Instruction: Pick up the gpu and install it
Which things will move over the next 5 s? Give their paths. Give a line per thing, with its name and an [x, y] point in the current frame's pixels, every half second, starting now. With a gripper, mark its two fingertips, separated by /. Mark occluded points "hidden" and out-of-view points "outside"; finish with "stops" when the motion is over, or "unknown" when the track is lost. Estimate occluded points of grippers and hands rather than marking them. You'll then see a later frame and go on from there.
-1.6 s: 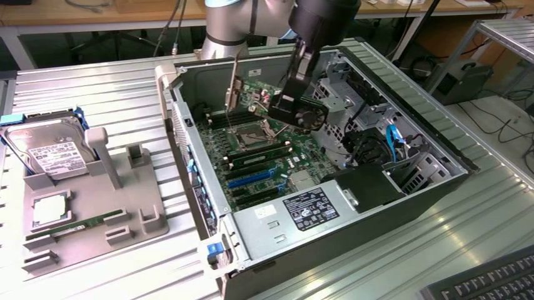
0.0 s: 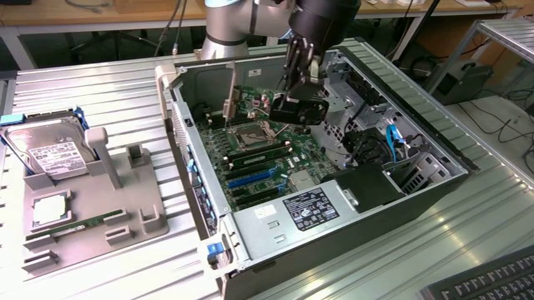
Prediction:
graphics card: [278, 104] [278, 105] [278, 107] [279, 109] [281, 116] [279, 121] [277, 125] [275, 128] [272, 132] stops
gripper: [286, 102]/[287, 109] [285, 102]/[287, 109] [285, 103]/[288, 110] [287, 108]/[290, 115] [289, 113]/[292, 120] [288, 116]/[292, 123] [284, 120]/[287, 128] [281, 123]/[284, 131] [279, 127]/[282, 134] stops

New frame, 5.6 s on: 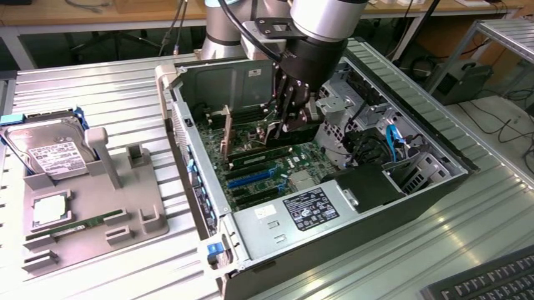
graphics card: [272, 133] [270, 136] [261, 151] [255, 158] [251, 163] [251, 164] [250, 166] stops
gripper: [279, 129]/[282, 137] [279, 129]/[282, 137] [269, 144]/[272, 151] [262, 156]/[265, 163] [259, 159]/[262, 166] [258, 160]/[262, 168] [258, 163]/[261, 170] stops

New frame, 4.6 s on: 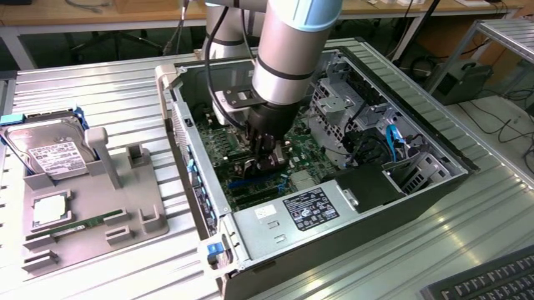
gripper: [255, 165]/[258, 172] [254, 165]/[258, 172] [254, 166]/[257, 173] [254, 166]/[257, 173] [254, 166]/[257, 173] [253, 167]/[257, 174] [253, 167]/[257, 174] [253, 164]/[258, 174] [254, 157]/[259, 167] [254, 151]/[258, 160] [252, 153]/[253, 154]

